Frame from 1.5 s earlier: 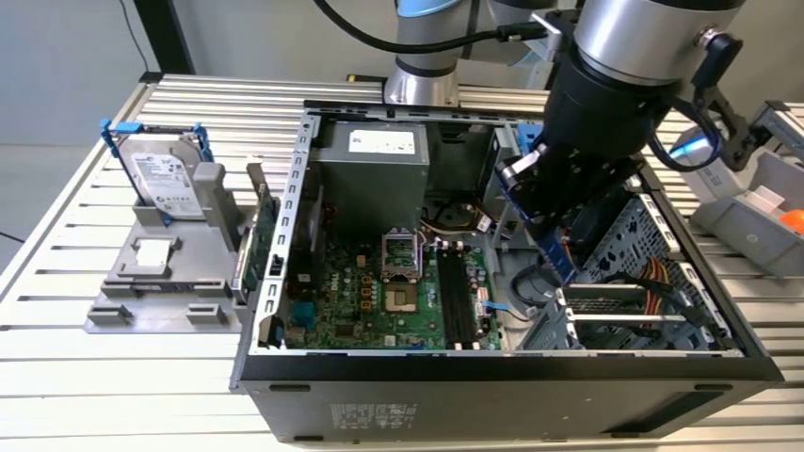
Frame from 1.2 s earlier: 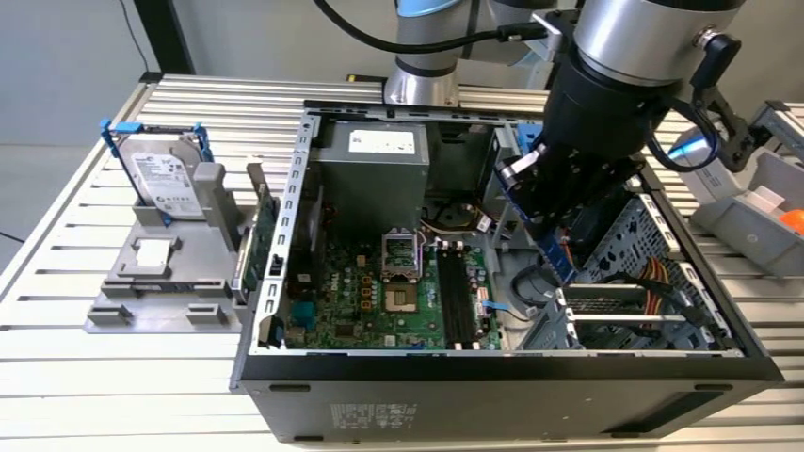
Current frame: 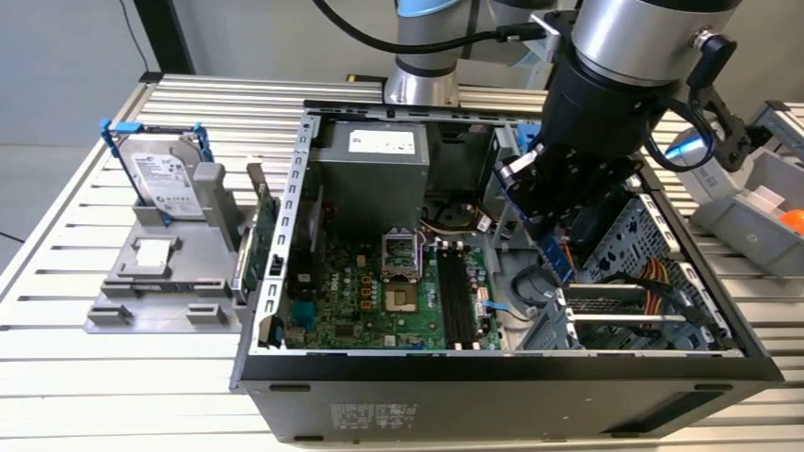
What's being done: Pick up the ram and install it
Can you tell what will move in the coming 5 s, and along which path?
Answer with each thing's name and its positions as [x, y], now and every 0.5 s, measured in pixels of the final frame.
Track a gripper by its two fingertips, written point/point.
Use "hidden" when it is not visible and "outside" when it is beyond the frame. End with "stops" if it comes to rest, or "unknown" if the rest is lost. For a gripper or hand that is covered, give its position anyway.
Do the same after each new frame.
RAM stick: [536, 229] [535, 229] [535, 230] [534, 231] [533, 229] [531, 228] [530, 226] [529, 225] [526, 220] [523, 216] [522, 214]
gripper: [536, 231]/[536, 231] [535, 232]/[535, 232] [535, 233]/[535, 233] [534, 234]/[534, 234] [534, 233]/[534, 233] [533, 232]/[533, 232] [529, 229]/[529, 229] [527, 227]/[527, 227] [525, 224]/[525, 224] stops

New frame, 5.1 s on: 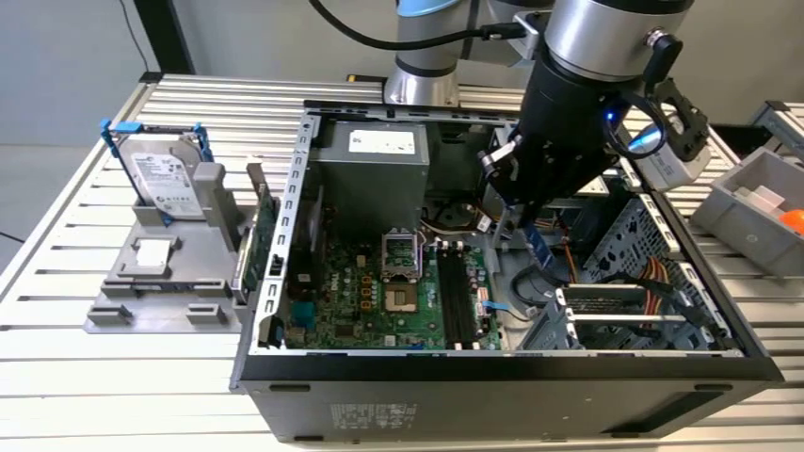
RAM stick: [521, 213] [521, 213] [520, 213] [520, 214] [520, 214] [520, 215] [518, 218] [516, 221] [514, 225] [511, 229] [509, 232]
gripper: [520, 220]/[520, 220] [520, 220]/[520, 220] [519, 220]/[519, 220] [519, 220]/[519, 220] [519, 220]/[519, 220] [519, 220]/[519, 220] [518, 223]/[518, 223] [515, 228]/[515, 228] [513, 231]/[513, 231] stops

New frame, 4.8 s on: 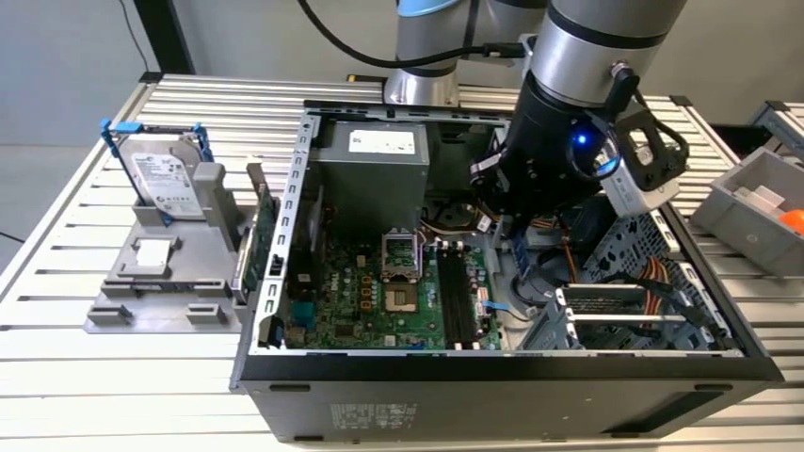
RAM stick: [510, 231] [507, 235] [504, 238] [501, 242] [498, 247] [496, 251] [493, 256] [491, 258] [490, 260] [489, 263] [488, 266]
gripper: [512, 232]/[512, 232] [508, 236]/[508, 236] [503, 240]/[503, 240] [502, 242]/[502, 242] [499, 246]/[499, 246] [497, 251]/[497, 251] [494, 253]/[494, 253] [491, 255]/[491, 255] [491, 256]/[491, 256] [490, 261]/[490, 261] [490, 266]/[490, 266]

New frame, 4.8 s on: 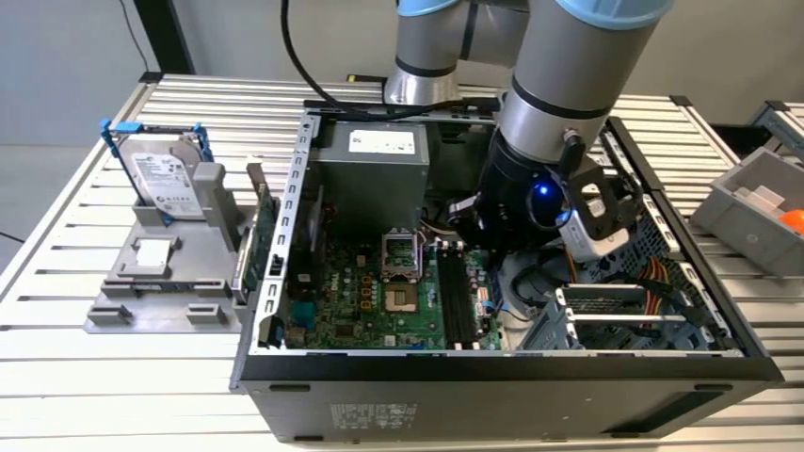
RAM stick: [489, 265] [488, 267] [487, 271] [486, 273] [486, 274] [483, 277] [481, 279] [479, 281] [477, 283] stops
gripper: [490, 265]/[490, 265] [490, 268]/[490, 268] [489, 271]/[489, 271] [489, 273]/[489, 273] [489, 273]/[489, 273] [487, 275]/[487, 275] [485, 277]/[485, 277] [482, 278]/[482, 278] [481, 280]/[481, 280] stops

